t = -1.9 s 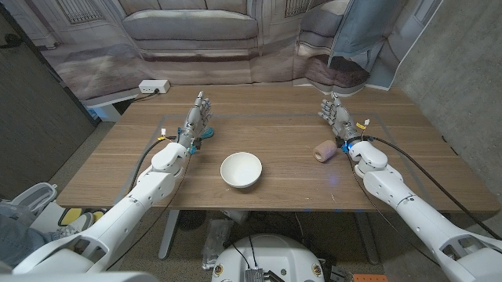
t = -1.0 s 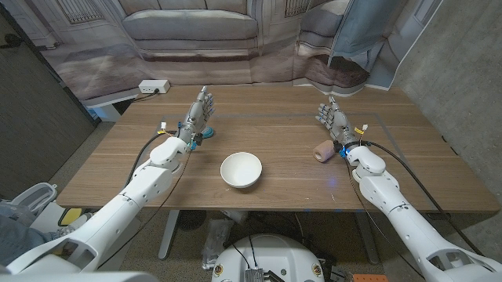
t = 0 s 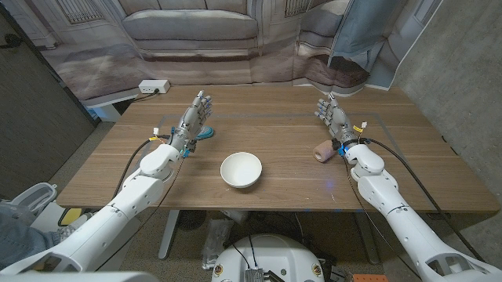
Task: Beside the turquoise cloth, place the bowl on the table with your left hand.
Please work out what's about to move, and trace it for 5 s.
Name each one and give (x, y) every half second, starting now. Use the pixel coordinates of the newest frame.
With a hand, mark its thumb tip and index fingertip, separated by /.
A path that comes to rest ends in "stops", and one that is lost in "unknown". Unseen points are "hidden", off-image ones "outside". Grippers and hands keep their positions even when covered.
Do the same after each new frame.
left hand: (202, 91)/(209, 97) (198, 93)/(206, 98) (196, 96)/(204, 100) (194, 99)/(204, 101) (193, 102)/(203, 103) (194, 104)/(205, 105) (196, 107)/(206, 107) (196, 112)/(206, 110) (199, 116)/(209, 112) (206, 120)/(213, 116) (209, 123)/(216, 118)

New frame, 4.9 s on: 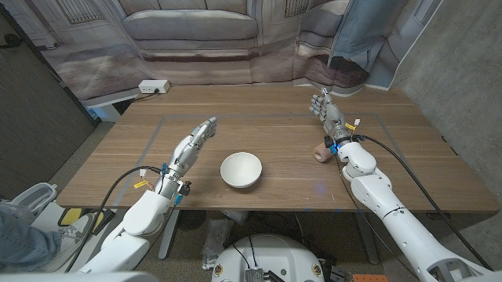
left hand: (209, 122)/(216, 118) (209, 128)/(217, 119) (213, 132)/(220, 121) (217, 139)/(222, 127) (221, 146)/(223, 132) (225, 153)/(224, 136) (229, 158)/(225, 139) (232, 163)/(226, 142) (237, 165)/(228, 142) (242, 167)/(230, 143) (247, 169)/(234, 142)

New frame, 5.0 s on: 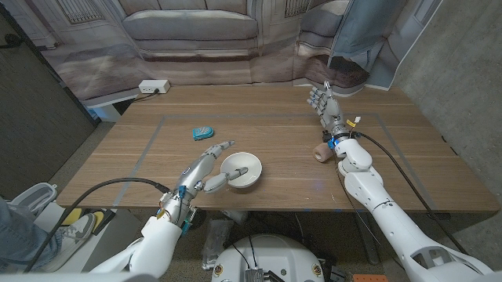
left hand: (247, 169)/(234, 142) (249, 170)/(236, 141) (252, 173)/(237, 143) (253, 176)/(239, 147) (253, 179)/(240, 151) (252, 180)/(240, 153) (251, 181)/(240, 154) (253, 183)/(242, 157) (256, 185)/(245, 159) stops

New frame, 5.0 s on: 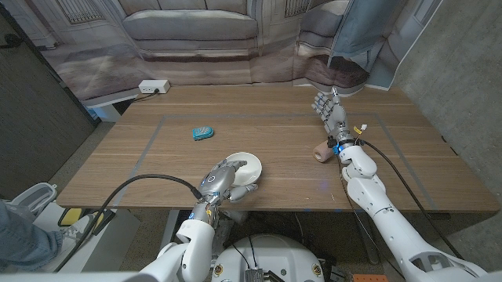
left hand: (257, 186)/(246, 162) (259, 188)/(248, 163) (260, 189)/(250, 165) (261, 191)/(252, 168) (261, 191)/(253, 170) (261, 192)/(254, 172) (259, 191)/(254, 173) (255, 188)/(253, 174) (251, 184)/(252, 174) (247, 182)/(250, 175) (244, 180)/(247, 172)

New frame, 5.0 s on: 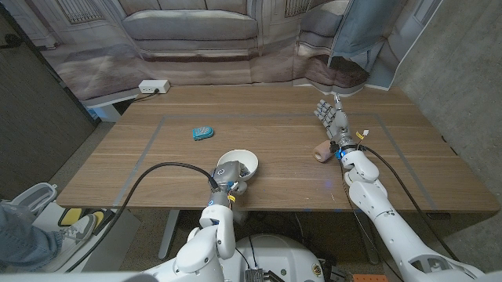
white bowl: (238, 166) (235, 163) (235, 162) (235, 161) (234, 160) (232, 159) (230, 159) (226, 160) (220, 161) (214, 161) (208, 161)
left hand: (244, 180)/(247, 172) (241, 176)/(244, 167) (240, 174)/(243, 163) (240, 171)/(242, 160) (238, 169)/(241, 157) (236, 168)/(239, 156) (235, 167)/(236, 155) (231, 170)/(233, 157) (224, 171)/(226, 158) (218, 172)/(219, 158) (213, 172)/(213, 159)

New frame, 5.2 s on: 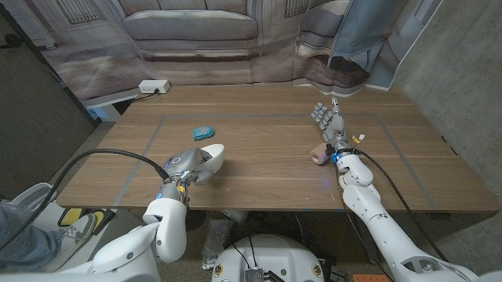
white bowl: (206, 160) (201, 157) (198, 158) (193, 157) (187, 157) (181, 158) (175, 159) (170, 158) (164, 159) (157, 161) (155, 161)
left hand: (210, 171)/(210, 157) (205, 166)/(205, 154) (201, 168)/(199, 154) (196, 165)/(194, 152) (189, 166)/(187, 152) (182, 167)/(181, 153) (176, 167)/(174, 153) (172, 167)/(170, 153) (166, 168)/(165, 154) (160, 170)/(159, 156) (158, 170)/(157, 157)

